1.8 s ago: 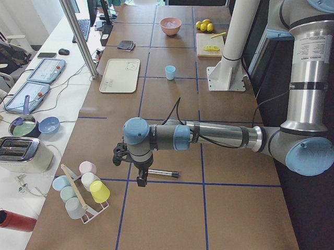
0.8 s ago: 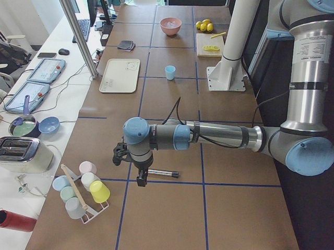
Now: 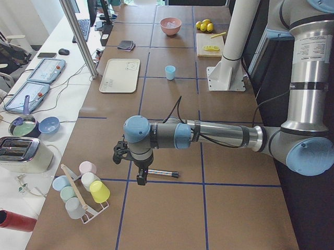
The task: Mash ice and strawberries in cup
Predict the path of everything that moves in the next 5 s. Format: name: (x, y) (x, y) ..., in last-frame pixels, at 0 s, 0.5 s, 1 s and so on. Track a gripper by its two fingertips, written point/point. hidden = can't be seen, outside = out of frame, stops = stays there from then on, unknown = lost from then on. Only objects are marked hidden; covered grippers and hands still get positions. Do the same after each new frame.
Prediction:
robot's right gripper: (164, 1)/outside (165, 4)/outside (168, 9)/(168, 5) (171, 14)/(171, 11) (173, 17)/(173, 15) (174, 20)/(174, 17) (174, 21)/(173, 19) (174, 23)/(174, 20) stops

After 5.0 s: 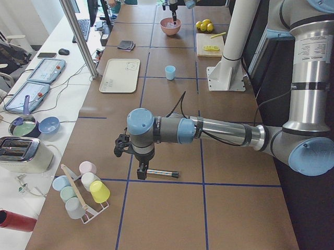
clear ice cube: (174, 24) (174, 23) (169, 23) (164, 23) (159, 24) (165, 46) (169, 61) (170, 65) (171, 68) hidden hidden
robot's right gripper: (175, 24)/(174, 22) (175, 23)/(174, 22) (173, 14)/(172, 13) (164, 10)/(164, 8) (159, 24)/(159, 23) (167, 48)/(167, 46) (169, 65)/(170, 63) (171, 68)/(171, 66) (172, 68)/(172, 65) (169, 65)/(169, 59) (159, 46)/(161, 41)

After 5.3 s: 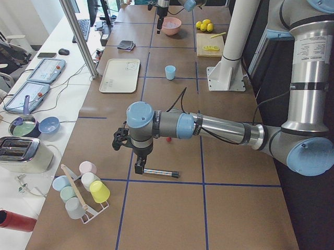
robot's right gripper: (158, 34)/(160, 29) (161, 22)/(162, 17) (167, 18)/(168, 14) (171, 19)/(171, 15) (171, 21)/(172, 16) (171, 23)/(171, 18) (171, 26)/(171, 21) (173, 27)/(173, 22) stops

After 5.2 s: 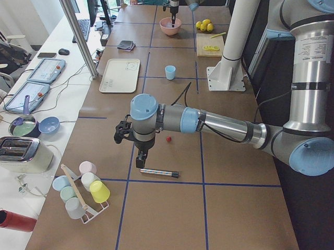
clear ice cube: (173, 27) (170, 26) (168, 25) (167, 31) (169, 44) (170, 54) (170, 64) hidden hidden hidden hidden
robot's right gripper: (173, 27)/(173, 25) (173, 23)/(174, 22) (170, 21)/(170, 20) (165, 30)/(164, 29) (169, 44)/(169, 43) (171, 57)/(171, 56) (171, 66)/(171, 64) (171, 67)/(171, 66) (171, 69)/(171, 64) (171, 68)/(171, 61) (168, 53)/(169, 47)

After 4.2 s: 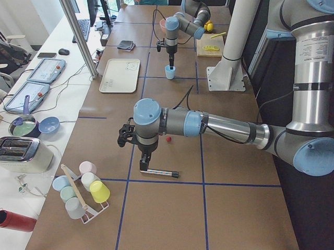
robot's right gripper: (171, 69)/(171, 62) (170, 64)/(170, 57) (168, 45)/(169, 40) (168, 32)/(168, 26) (167, 23)/(167, 18) (167, 21)/(166, 15) (168, 22)/(168, 16) (169, 24)/(169, 18) (169, 25)/(169, 20) stops

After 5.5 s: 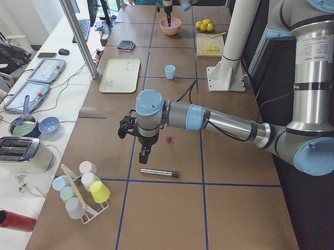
clear ice cube: (169, 26) (169, 26) (169, 26) (167, 22) (164, 21) (162, 26) (165, 43) (167, 52) (168, 58) (169, 63) (170, 66)
robot's right gripper: (169, 26)/(169, 22) (170, 26)/(169, 22) (169, 26)/(169, 23) (168, 22)/(168, 21) (165, 16)/(165, 15) (161, 26)/(161, 25) (165, 42)/(165, 41) (168, 55)/(168, 54) (169, 61)/(169, 59) (169, 64)/(169, 63) (170, 65)/(170, 63)

